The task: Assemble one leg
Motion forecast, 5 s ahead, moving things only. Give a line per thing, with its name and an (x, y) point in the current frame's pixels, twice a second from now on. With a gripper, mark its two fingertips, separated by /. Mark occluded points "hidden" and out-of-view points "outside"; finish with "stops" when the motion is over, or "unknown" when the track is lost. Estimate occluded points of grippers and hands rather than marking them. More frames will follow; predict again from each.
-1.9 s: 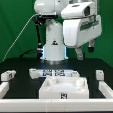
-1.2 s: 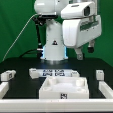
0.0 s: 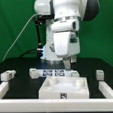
white square tabletop: (65, 88) (65, 88) (65, 88) (65, 88) (65, 88) (65, 88) (65, 89) (66, 89) (68, 90) (74, 91) (82, 93)
gripper: (69, 70)/(73, 68) (73, 72)/(74, 69) (76, 74)/(74, 71) (73, 76)/(72, 72) (67, 82)/(67, 77) (67, 84)/(67, 80) (67, 82)/(67, 82) (67, 82)/(67, 82) (65, 84)/(65, 84) (69, 85)/(68, 84) (77, 86)/(77, 85)

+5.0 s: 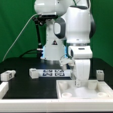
gripper: (77, 86)/(77, 85) (78, 86)/(78, 85) (79, 88)/(78, 83) (79, 88)/(78, 82) (85, 71)/(85, 68) (84, 70)/(89, 67) (88, 69)/(101, 67) (92, 69)/(108, 68) (93, 69)/(109, 68) (91, 68)/(106, 68) (92, 68)/(107, 69)

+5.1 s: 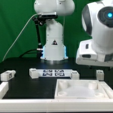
white table leg with tags: (100, 75) (100, 75) (100, 75) (100, 75) (99, 72) (99, 65) (99, 63) (101, 63) (104, 65) (106, 65) (107, 64)
gripper: (92, 68)/(108, 69) (93, 70)/(109, 71) (94, 74)/(109, 75) (93, 75)/(107, 76) (96, 76)/(103, 76) (95, 72)/(102, 72) (96, 63)/(103, 63) (97, 63)/(104, 63) (101, 63)/(109, 63) (103, 62)/(111, 61) (104, 61)/(112, 60)

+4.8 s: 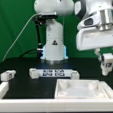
white table leg with tags: (107, 64) (106, 64) (104, 66) (103, 70) (102, 74) (102, 78) (102, 82) (102, 83) stops
gripper: (104, 60)/(112, 59) (103, 61)/(111, 60) (99, 62)/(107, 61) (98, 64)/(106, 64) (97, 70)/(105, 70) (96, 74)/(104, 74) (98, 76)/(106, 76) (97, 79)/(105, 78) (93, 79)/(109, 78) (92, 79)/(111, 77) (94, 71)/outside

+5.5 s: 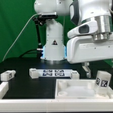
white square tabletop: (80, 92) (80, 92) (80, 92) (80, 93) (81, 93) (82, 93) stops
gripper: (93, 76)/(112, 74) (92, 77)/(111, 73) (96, 77)/(109, 74) (98, 77)/(106, 75) (98, 77)/(108, 77) (99, 77)/(107, 78) (100, 76)/(106, 78) (97, 75)/outside (95, 78)/outside (94, 79)/outside (99, 78)/(109, 77)

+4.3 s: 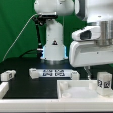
gripper: (94, 79)/outside (98, 79)/(111, 77) (99, 78)/(109, 78) (100, 78)/(109, 79) (104, 77)/(108, 79) (99, 77)/(111, 80) (95, 79)/outside (92, 80)/outside (98, 80)/(108, 80) (97, 80)/(107, 81) (98, 79)/(102, 82)

